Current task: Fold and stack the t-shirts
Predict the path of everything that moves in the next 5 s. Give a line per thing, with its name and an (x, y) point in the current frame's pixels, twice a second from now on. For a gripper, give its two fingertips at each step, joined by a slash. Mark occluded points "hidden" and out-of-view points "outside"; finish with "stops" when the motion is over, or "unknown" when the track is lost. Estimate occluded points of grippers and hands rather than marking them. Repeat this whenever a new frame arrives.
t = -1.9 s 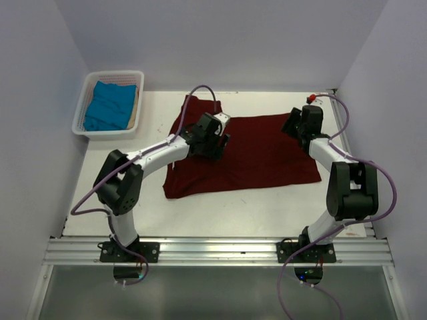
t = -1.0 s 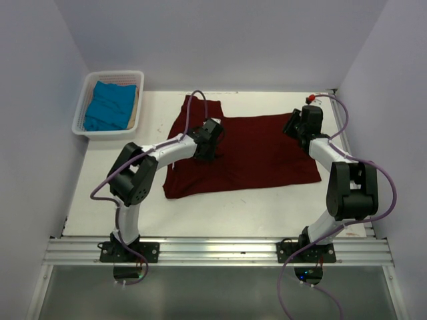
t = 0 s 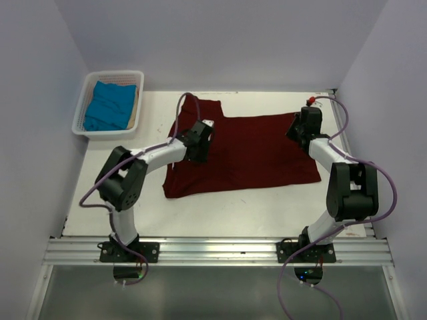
dark red t-shirt: (236, 149) (236, 149) (236, 149) (232, 152) (229, 159) (223, 167) stops
robot's left gripper: (203, 159)/(203, 159) (196, 182)/(196, 182) (195, 183)/(195, 183) (188, 188)/(188, 188) (179, 199)/(179, 199) (172, 204)/(172, 204) (170, 136)/(189, 134) (173, 119)/(184, 119) (167, 111)/(176, 109) (174, 111)/(182, 110) (175, 108)/(180, 107)
robot's right gripper: (289, 132)/(290, 132) (302, 161)/(302, 161) (304, 170)/(304, 170) (305, 173)/(305, 173) (301, 178)/(301, 178) (295, 190)/(295, 190) (284, 139)/(296, 146) (275, 142)/(286, 147) stops

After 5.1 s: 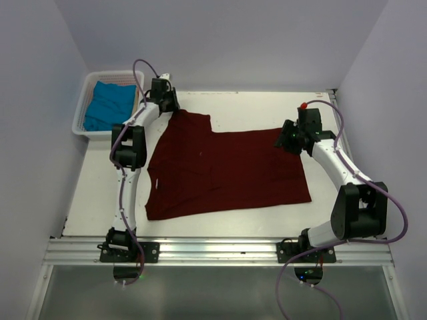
dark red t-shirt: (223, 169) (223, 169) (223, 169) (223, 169) (223, 169) (223, 169) (223, 169) (225, 171) (226, 175) (226, 180) (226, 181)
robot's left gripper: (175, 109)/(179, 108) (176, 110)/(176, 110) (174, 110)/(174, 110) (180, 108)/(180, 108) (182, 117)/(182, 117) (181, 118)/(181, 118) (179, 118)/(179, 118) (172, 124)/(172, 124) (175, 142)/(175, 142) (167, 156)/(167, 156) (163, 165)/(163, 165)
robot's right gripper: (275, 145)/(284, 149) (278, 147)/(281, 148) (280, 130)/(284, 132) (290, 118)/(299, 123) (291, 124)/(297, 129) (291, 127)/(291, 127) (292, 127)/(292, 127) (296, 127)/(296, 127) (298, 137)/(298, 137) (302, 148)/(302, 148) (301, 155)/(301, 155)

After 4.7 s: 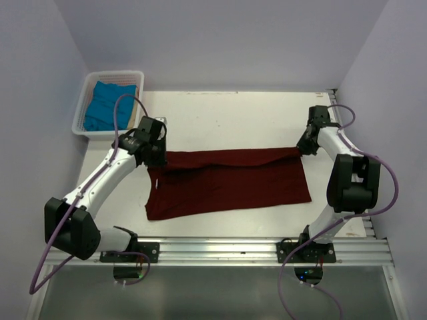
dark red t-shirt: (226, 181) (227, 182) (227, 183) (227, 183) (227, 183) (227, 182) (229, 169) (230, 156) (224, 160) (217, 170) (213, 176)
robot's left gripper: (164, 164)/(164, 164) (163, 167)/(163, 167) (166, 177)/(166, 177) (152, 169)/(176, 167) (173, 177)/(173, 177) (173, 183)/(173, 183) (182, 158)/(182, 158) (189, 123)/(189, 123) (197, 119)/(197, 119) (198, 115)/(198, 115) (202, 113)/(202, 113)
robot's right gripper: (302, 153)/(302, 153) (302, 157)/(302, 157) (303, 160)/(303, 161) (298, 156)/(309, 161) (278, 152)/(278, 152) (275, 162)/(275, 162) (276, 163)/(276, 163) (275, 164)/(275, 164) (254, 181)/(254, 181) (242, 202)/(242, 202) (235, 218)/(235, 218)

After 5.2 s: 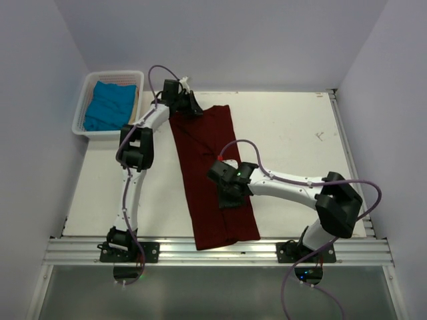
robot's left gripper: (202, 112)/(203, 112) (166, 79)/(184, 77) (157, 128)/(175, 124) (156, 136)/(174, 133) (155, 137)/(173, 134) (154, 138)/(172, 134) (154, 138)/(172, 135) (154, 142)/(172, 138) (155, 143)/(172, 140) (155, 145)/(173, 142) (161, 148)/(178, 143)
robot's right gripper: (224, 207)/(231, 206) (221, 131)/(228, 131) (209, 128)/(215, 129) (209, 131)/(215, 132) (213, 134)/(217, 135) (215, 137)/(215, 137) (211, 137)/(211, 137) (205, 140)/(205, 140) (197, 149)/(197, 149) (191, 159)/(194, 160) (199, 112)/(205, 112)

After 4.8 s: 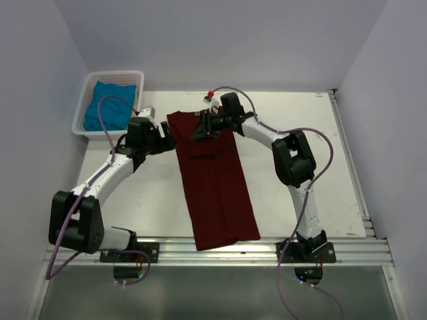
dark red t-shirt: (213, 177) (213, 177) (213, 177) (213, 168) (213, 164) stops
robot's left gripper: (159, 146)/(176, 142) (166, 139)/(182, 135) (180, 134)/(180, 134) (191, 131)/(191, 131) (189, 127)/(199, 125) (186, 182)/(200, 181) (179, 229)/(194, 228) (187, 230)/(198, 228) (189, 230)/(190, 230) (176, 228)/(191, 227) (187, 225)/(187, 225)
robot's right gripper: (191, 138)/(196, 139) (228, 109)/(235, 111) (237, 134)/(237, 134) (240, 136)/(240, 136) (244, 138)/(247, 139) (237, 193)/(245, 194) (245, 222)/(253, 223) (242, 224)/(245, 225) stops

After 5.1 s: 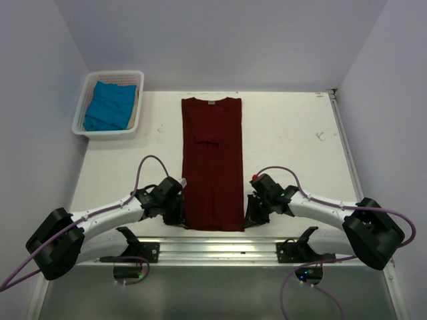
dark red t-shirt: (212, 165) (212, 157) (212, 148) (211, 140) (211, 137) (211, 137) (211, 137) (211, 137) (211, 137) (212, 140) (211, 156)
robot's left gripper: (187, 225)/(187, 225) (188, 201)/(188, 201) (181, 178)/(181, 178) (192, 131)/(193, 131) (162, 128)/(184, 126) (169, 163)/(189, 161) (170, 167)/(190, 166) (181, 162)/(192, 161) (187, 165)/(187, 165) (187, 169)/(187, 169) (190, 183)/(190, 183)
robot's right gripper: (243, 226)/(243, 226) (231, 206)/(231, 206) (227, 171)/(227, 171) (230, 139)/(231, 139) (235, 126)/(254, 128) (237, 160)/(251, 162) (233, 170)/(242, 173) (237, 176)/(240, 177) (235, 172)/(235, 172) (243, 176)/(243, 176) (245, 187)/(245, 187)

